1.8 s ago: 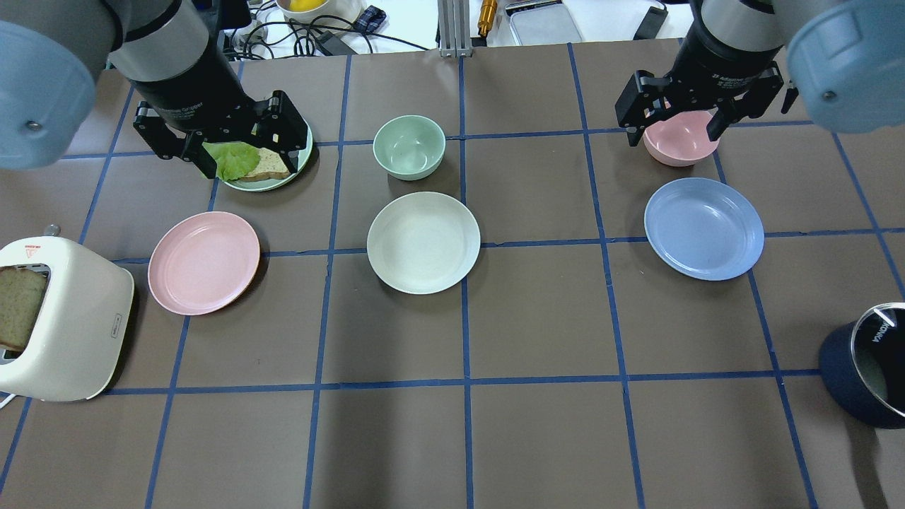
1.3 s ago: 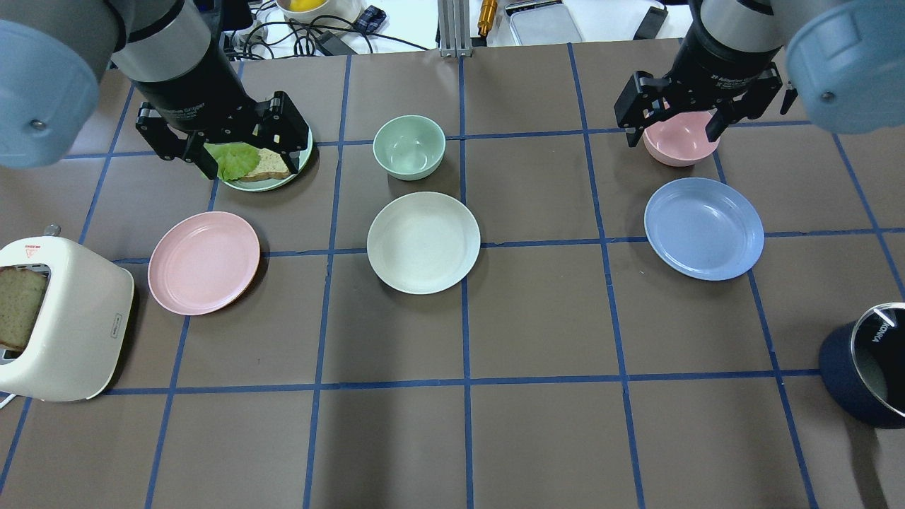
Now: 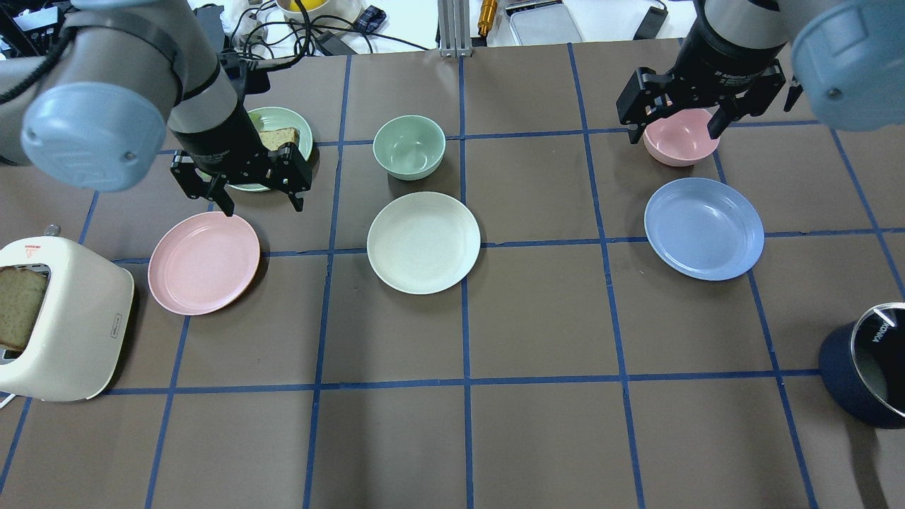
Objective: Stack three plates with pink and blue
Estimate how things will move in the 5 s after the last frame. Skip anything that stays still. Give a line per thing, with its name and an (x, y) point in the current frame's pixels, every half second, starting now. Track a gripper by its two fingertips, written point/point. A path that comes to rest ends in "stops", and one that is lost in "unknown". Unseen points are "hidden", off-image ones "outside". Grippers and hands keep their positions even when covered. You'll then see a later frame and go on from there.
pink plate: (204, 263) (204, 263) (204, 263) (204, 264) (206, 272) (251, 258) (339, 237) (399, 229) (417, 243) stops
robot's left gripper: (235, 211)/(298, 206) (246, 255)/(300, 253) (233, 271)/(279, 274) (236, 277)/(273, 281) (256, 274)/(258, 274) (296, 257)/(299, 257) (391, 229)/(393, 229) (452, 223)/(454, 223) (467, 239)/(470, 239) (458, 234)/(480, 236) (416, 191)/(472, 192)
robot's right gripper: (634, 137)/(707, 134) (633, 135)/(706, 131) (634, 137)/(706, 134) (635, 138)/(707, 134) (692, 133)/(760, 136) (752, 165)/(808, 167) (772, 200)/(819, 204) (759, 222)/(793, 226) (759, 226)/(781, 228) (751, 229)/(768, 230) (758, 232)/(760, 232)

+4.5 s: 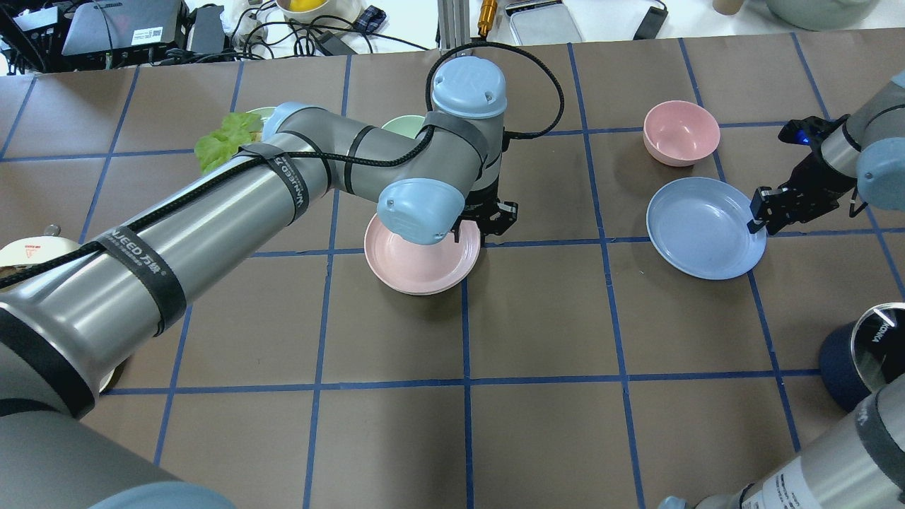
blue plate: (706, 228) (707, 230) (694, 217) (607, 202) (525, 196) (453, 207) (429, 224) (424, 238) stops
robot's left gripper: (459, 236)/(480, 238) (420, 193)/(475, 195) (335, 161)/(398, 157) (267, 156)/(339, 149) (233, 171)/(305, 166) (229, 173)/(301, 168) stops
robot's right gripper: (750, 229)/(769, 230) (758, 232)/(760, 232) (752, 213)/(754, 213) (680, 197)/(683, 197) (576, 197)/(579, 198) (496, 218)/(498, 219) (479, 235)/(481, 236) (480, 242)/(488, 245) (512, 168)/(564, 180) (608, 98)/(672, 105) (644, 134)/(720, 136)

